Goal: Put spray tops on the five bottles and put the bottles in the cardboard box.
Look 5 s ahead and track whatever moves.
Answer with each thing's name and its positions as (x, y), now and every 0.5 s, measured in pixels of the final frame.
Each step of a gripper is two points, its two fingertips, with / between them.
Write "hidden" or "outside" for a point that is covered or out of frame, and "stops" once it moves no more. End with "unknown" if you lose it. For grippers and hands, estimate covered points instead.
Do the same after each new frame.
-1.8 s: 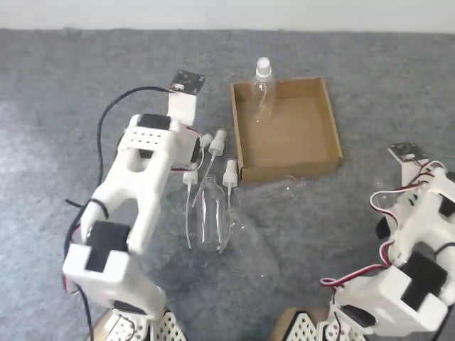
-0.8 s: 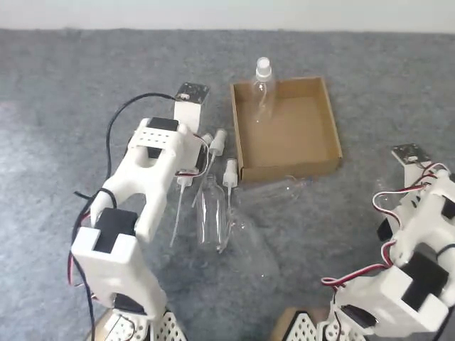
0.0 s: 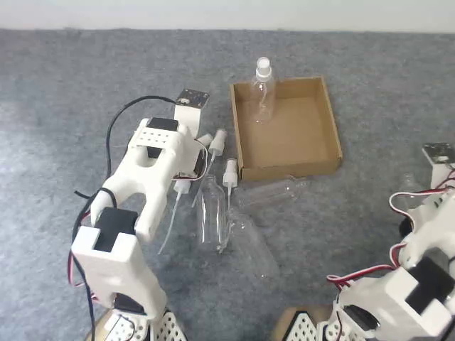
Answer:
white spray top with tube: (177, 203) (178, 206) (166, 202) (165, 210) (165, 213) (166, 214) (165, 214) (160, 211) (140, 191) (115, 174) (141, 144)
clear plastic bottle: (420, 216) (420, 216) (420, 216) (420, 216) (420, 216) (420, 215) (410, 202) (353, 194) (268, 207) (232, 220) (232, 216)
clear plastic bottle: (253, 246) (253, 246) (253, 246) (253, 246) (253, 246) (253, 246) (253, 246) (253, 246) (253, 246) (250, 247) (241, 244)
left gripper: (178, 179)/(190, 183) (178, 184)/(191, 188) (166, 171)/(179, 174) (164, 179)/(178, 182) (164, 183)/(177, 185) (164, 184)/(178, 187) (164, 184)/(177, 186) (156, 182)/(170, 184) (127, 162)/(145, 161) (91, 149)/(113, 142) (122, 117)/(143, 111)
right gripper: (405, 227)/(434, 216) (405, 227)/(435, 216) (405, 227)/(435, 216) (406, 208)/(439, 199) (403, 203)/(434, 195) (401, 203)/(428, 195) (391, 190)/(418, 182) (333, 184)/(359, 172) (247, 202)/(269, 184) (210, 224)/(229, 202) (210, 216)/(230, 195)

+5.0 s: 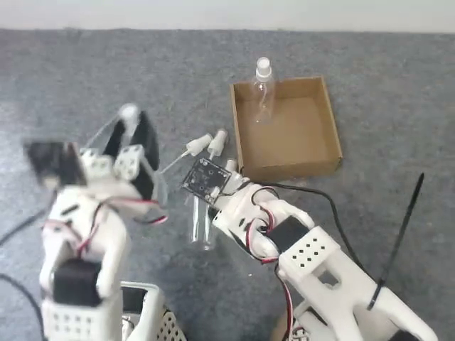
white spray top with tube: (141, 144) (149, 136) (141, 130) (159, 139) (198, 156) (213, 160) (225, 164) (230, 166) (234, 163) (240, 141) (245, 119)
clear plastic bottle: (232, 216) (220, 223) (217, 219) (215, 216) (228, 194) (235, 196) (241, 197) (246, 198) (251, 195) (253, 174) (254, 154)
clear plastic bottle: (203, 214) (186, 215) (180, 214) stops
clear plastic bottle: (241, 244) (225, 250) (222, 252) stops
white spray top with tube: (225, 193) (208, 190) stops
left gripper: (122, 117)/(143, 111) (127, 112)/(147, 104) (118, 108)/(136, 99) (136, 116)/(154, 108) (184, 132)/(203, 128) (197, 139)/(216, 136) (209, 145)/(227, 144) (214, 150)/(235, 152) (214, 155)/(239, 161) (203, 153)/(235, 161) (193, 151)/(231, 162)
right gripper: (210, 216)/(230, 195) (198, 224)/(218, 202) (194, 219)/(216, 197) (192, 216)/(214, 193) (203, 193)/(229, 165) (210, 194)/(233, 163) (215, 195)/(237, 162) (219, 191)/(241, 161) (224, 182)/(245, 153) (226, 156)/(253, 132) (228, 131)/(260, 110)

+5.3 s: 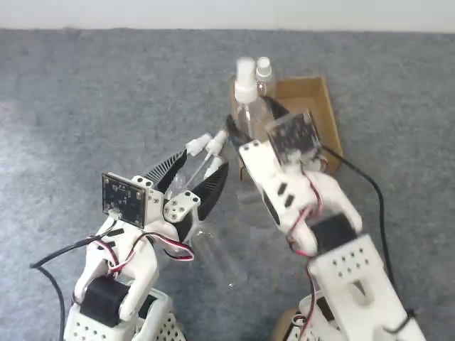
white spray top with tube: (249, 105) (222, 109) (218, 116) (279, 85) (315, 63) (311, 61) (309, 61) (308, 64) stops
clear plastic bottle: (255, 141) (232, 150) (226, 158) (278, 124) (310, 96) (305, 89) (302, 86) (301, 88) stops
left gripper: (186, 150)/(228, 163) (197, 152)/(235, 171) (203, 153)/(240, 171) stops
right gripper: (229, 116)/(264, 97) (206, 127)/(242, 112) (199, 136)/(236, 123) (257, 101)/(295, 93) (295, 75)/(330, 71) (294, 69)/(325, 66) (292, 67)/(322, 65) (291, 70)/(320, 68) (290, 72)/(318, 70) stops

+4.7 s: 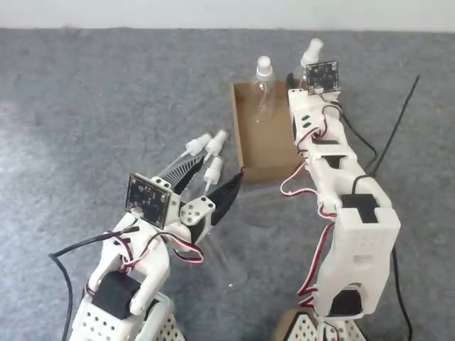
white spray top with tube: (306, 67) (305, 67) (306, 67) (309, 67) (312, 67) (312, 68) (318, 71) stops
clear plastic bottle: (300, 91) (300, 91) (301, 91) (303, 91) (305, 91) (306, 92) (311, 94) stops
right gripper: (289, 74)/(318, 71) (289, 74)/(318, 71) (290, 74)/(319, 72) (293, 74)/(323, 72) (295, 73)/(328, 73) (295, 74)/(330, 73) (297, 81)/(336, 80) (296, 85)/(337, 84) (297, 88)/(338, 86) (299, 85)/(339, 83) (300, 81)/(341, 79)

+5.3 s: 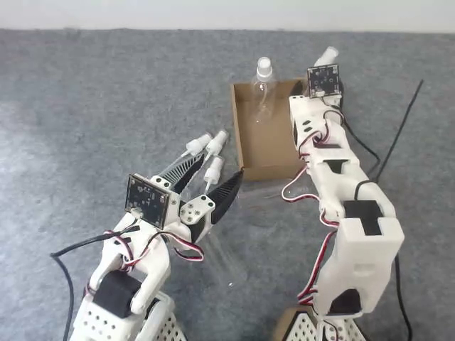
right gripper: (300, 81)/(341, 79) (302, 72)/(344, 71) (305, 63)/(348, 63) (300, 67)/(346, 66) (294, 74)/(344, 72) (274, 148)/(315, 165) (250, 181)/(283, 207) (253, 186)/(280, 215) (260, 185)/(282, 216) (267, 186)/(284, 216) (268, 187)/(283, 216)

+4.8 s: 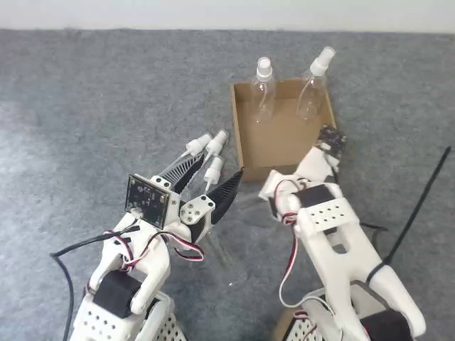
clear plastic bottle: (271, 198) (271, 200) (271, 203) (287, 222) (301, 236) (310, 244) (310, 241) (310, 239) (309, 237) (309, 234) hidden
left gripper: (204, 153)/(243, 168) (204, 153)/(243, 168) (204, 153)/(243, 168) (204, 153)/(243, 168) (204, 153)/(243, 168) (204, 153)/(243, 168) (205, 157)/(244, 174) (162, 141)/(205, 150) (119, 179)/(161, 183) (128, 190)/(167, 198) (129, 191)/(167, 198)
right gripper: (270, 187)/(286, 217) (264, 187)/(279, 216) (264, 190)/(278, 218) (279, 208)/(291, 234) (319, 212)/(333, 238) (323, 223)/(338, 222) (306, 238)/(315, 208) (304, 253)/(306, 222) (304, 253)/(305, 223) (305, 256)/(305, 230) (358, 239)/(370, 220)

